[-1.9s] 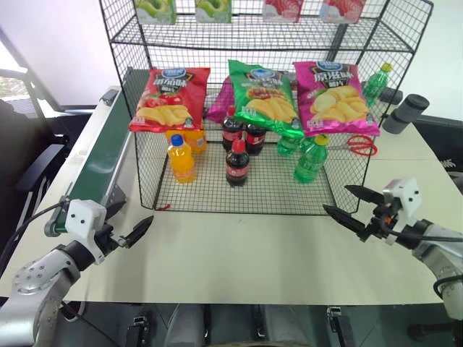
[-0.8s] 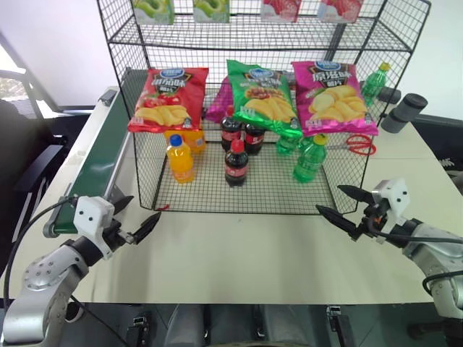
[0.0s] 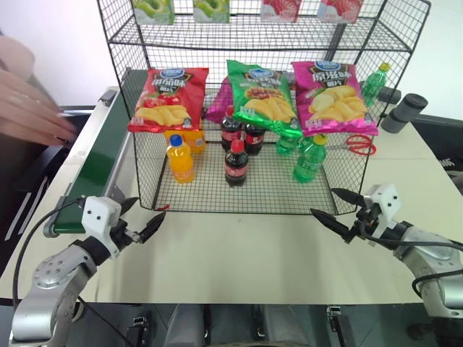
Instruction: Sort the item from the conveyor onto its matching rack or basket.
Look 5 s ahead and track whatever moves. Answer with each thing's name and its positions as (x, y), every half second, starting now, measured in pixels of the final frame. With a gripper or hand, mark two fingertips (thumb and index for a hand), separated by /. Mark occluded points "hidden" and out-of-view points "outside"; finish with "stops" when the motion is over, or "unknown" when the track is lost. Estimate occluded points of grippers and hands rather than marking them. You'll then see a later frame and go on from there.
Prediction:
cola bottle with red cap: (237, 164) (237, 164) (224, 182) (173, 118) (121, 54) (124, 67) (116, 75) (111, 84) (106, 94) (100, 105) (93, 118)
left gripper: (139, 197)/(166, 211) (139, 195)/(166, 210) (137, 195)/(166, 209) (113, 191)/(145, 201) (88, 187)/(124, 193) (62, 180)/(103, 180) (73, 183)/(111, 180) (68, 184)/(105, 182) (65, 182)/(103, 179) (62, 181)/(99, 176) (59, 180)/(97, 174)
right gripper: (310, 209)/(331, 189) (308, 208)/(330, 189) (307, 205)/(329, 187) (301, 204)/(322, 185) (294, 203)/(315, 184) (267, 197)/(288, 178) (255, 194)/(278, 175) (246, 198)/(268, 175) (245, 202)/(266, 180) (239, 205)/(259, 182) (231, 217)/(249, 191)
human hand: (64, 117)/(77, 133) (234, 145)/(259, 140) (217, 153)/(230, 148) (160, 95)/(173, 89) (103, 36)/(116, 30) (96, 49)/(112, 42) (45, 76)/(58, 61) outside outside outside outside

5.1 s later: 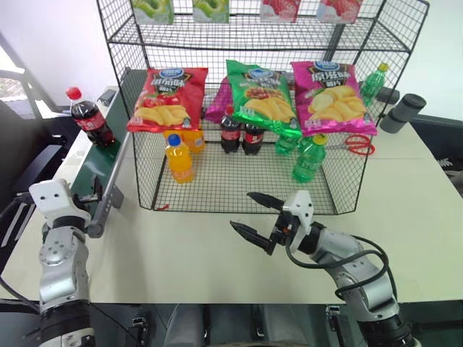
cola bottle with red cap: (92, 120) (82, 136) (73, 152) (64, 170) (63, 175) (153, 173) (224, 184) (239, 185) (243, 183) (253, 164) (246, 160)
left gripper: (59, 180)/(96, 174) (56, 179)/(94, 173) (55, 179)/(92, 172) (55, 179)/(90, 175) (57, 180)/(89, 177) (156, 178)/(176, 191) (225, 189)/(238, 209) (239, 189)/(250, 212) (229, 187)/(241, 217) (189, 189)/(208, 210) (190, 186)/(211, 206)
right gripper: (229, 220)/(247, 194) (229, 221)/(245, 193) (228, 221)/(245, 193) (227, 220)/(243, 192) (229, 219)/(245, 192) (235, 193)/(250, 165) (219, 188)/(240, 162) (219, 193)/(238, 176) (223, 190)/(242, 175) (236, 164)/(258, 155) (231, 158)/(252, 150)

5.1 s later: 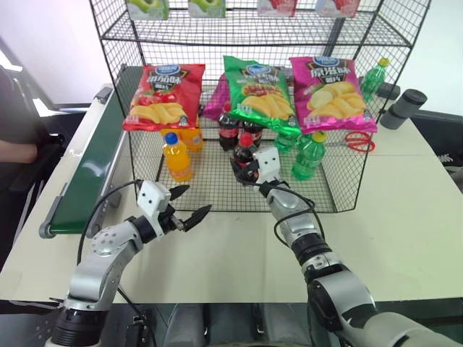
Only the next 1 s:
right gripper: (230, 157)/(250, 150) (224, 156)/(254, 145) (261, 184)/(283, 163)

